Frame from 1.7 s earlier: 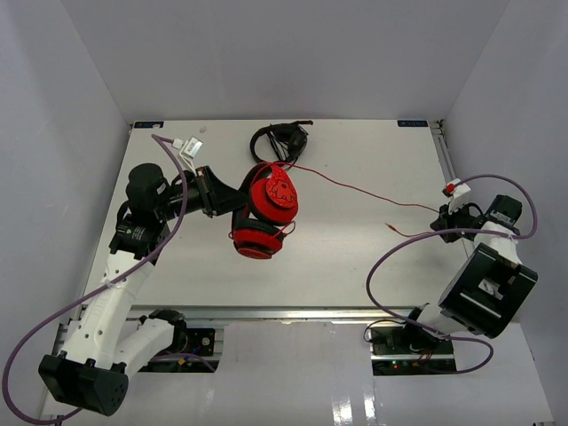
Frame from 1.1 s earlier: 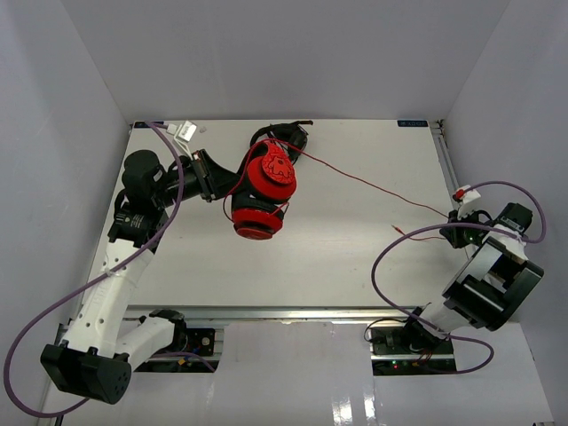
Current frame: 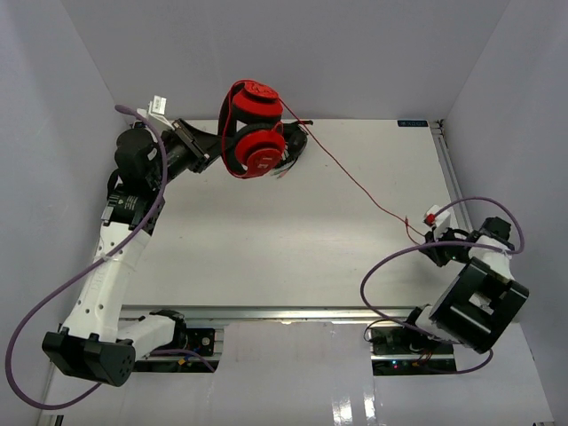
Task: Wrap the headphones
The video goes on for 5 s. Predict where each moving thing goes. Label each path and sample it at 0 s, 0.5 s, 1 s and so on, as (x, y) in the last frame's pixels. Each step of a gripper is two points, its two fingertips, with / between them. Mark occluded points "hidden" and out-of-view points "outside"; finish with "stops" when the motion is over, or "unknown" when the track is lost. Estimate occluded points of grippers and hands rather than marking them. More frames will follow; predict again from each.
red headphones with cable: (253, 129) (243, 125) (241, 148) (256, 211) (274, 235) (289, 225) (296, 218) (297, 216) (289, 250) (287, 254) (288, 238)
robot's left gripper: (232, 141)/(233, 139) (218, 135)/(220, 132) (208, 154)/(211, 151) (219, 231)/(222, 231) (239, 227)/(242, 228) (265, 214)/(267, 215) (273, 206)/(276, 206) (275, 204)/(277, 204) (265, 239)/(267, 240) (258, 240)/(261, 241) (261, 213)/(264, 215)
robot's right gripper: (418, 248)/(419, 247) (335, 247)/(335, 246) (328, 209)/(329, 208) (373, 205)/(374, 204) (365, 250)/(377, 228) (319, 259)/(316, 231) (281, 243)/(278, 219) (264, 228)/(263, 226) (315, 162)/(315, 162) (318, 175)/(318, 174) (319, 198)/(319, 197)

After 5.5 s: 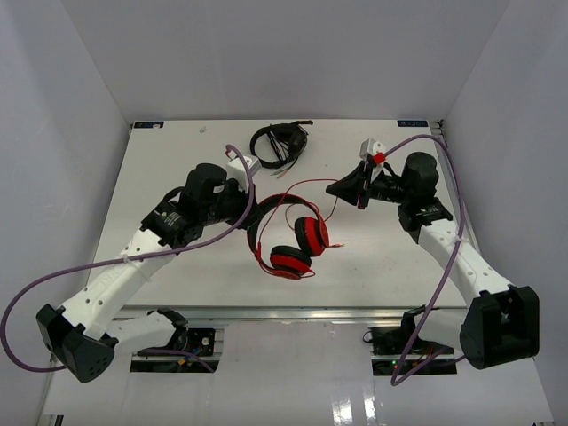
red headphones with cable: (288, 236) (288, 230) (294, 217) (289, 207) (298, 179) (295, 155) (284, 129) (279, 106) (280, 104) (271, 98) (253, 89)
robot's left gripper: (261, 212)/(264, 214) (253, 211)/(256, 213) (262, 197)/(265, 198) (251, 192)/(255, 192) (261, 169)/(265, 169) (260, 158)/(263, 157) (244, 137)/(247, 135) (244, 124)/(246, 121) (245, 122)/(247, 120) (240, 121)/(243, 118) (213, 112)/(216, 109)
robot's right gripper: (326, 188)/(326, 188) (329, 194)/(330, 193) (326, 204)/(326, 203) (327, 204)/(327, 203) (315, 209)/(316, 198) (293, 211)/(298, 189) (291, 231)/(296, 209) (282, 239)/(286, 216) (276, 209)/(284, 183) (280, 207)/(280, 207) (301, 213)/(301, 211)

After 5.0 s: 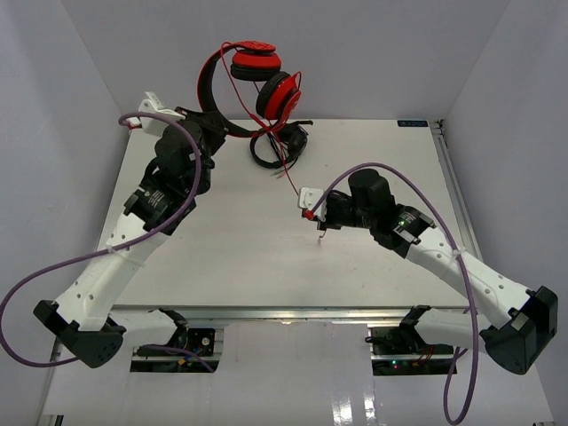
red headphones with cable: (252, 89) (269, 100) (282, 121) (295, 163) (302, 179) (312, 199) (312, 198) (313, 196) (316, 179) (314, 153) (308, 122)
robot's left gripper: (213, 114)/(216, 111) (227, 122)/(230, 119) (241, 136)/(245, 134) (255, 167)/(259, 166) (267, 174)/(270, 174) (281, 183)/(284, 183) (282, 182)/(285, 183) (282, 181)/(285, 182) (284, 169)/(287, 169) (282, 151)/(285, 150) (273, 125)/(276, 123)
robot's right gripper: (304, 211)/(304, 210) (313, 189)/(313, 188) (330, 168)/(330, 167) (334, 154)/(334, 153) (339, 151)/(340, 149) (336, 149)/(337, 146) (342, 147)/(342, 146) (338, 159)/(339, 158) (318, 190)/(324, 173) (309, 205)/(313, 189) (310, 217)/(311, 212)

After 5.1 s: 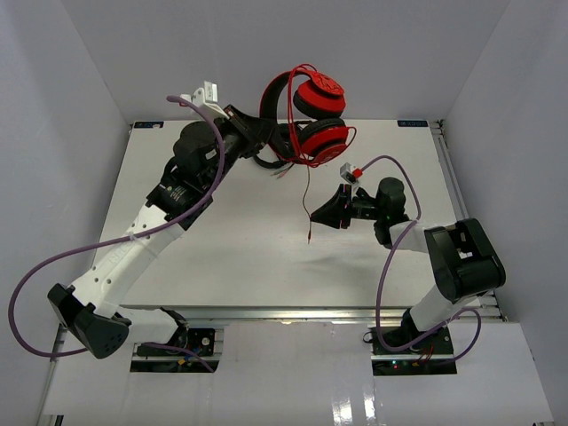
red headphones with cable: (307, 116) (301, 110) (301, 111) (296, 110) (275, 106) (274, 118) (294, 162) (303, 206) (307, 237) (298, 236) (296, 233)
robot's left gripper: (271, 122)/(274, 120) (266, 118)/(269, 117) (265, 119)/(268, 117) (265, 120)/(268, 118) (239, 124)/(242, 122) (240, 134)/(243, 132) (261, 172)/(265, 172) (279, 211)/(282, 212) (281, 221)/(284, 222) (270, 221)/(273, 222) (265, 209)/(283, 211)
robot's right gripper: (310, 217)/(311, 214) (310, 224)/(313, 213) (305, 192)/(320, 173) (294, 197)/(294, 197) (292, 232)/(292, 231) (309, 228)/(309, 226) (322, 187)/(322, 186) (336, 199)/(336, 198) (329, 210)/(329, 208) (320, 214)/(320, 211) (324, 211)/(329, 193)

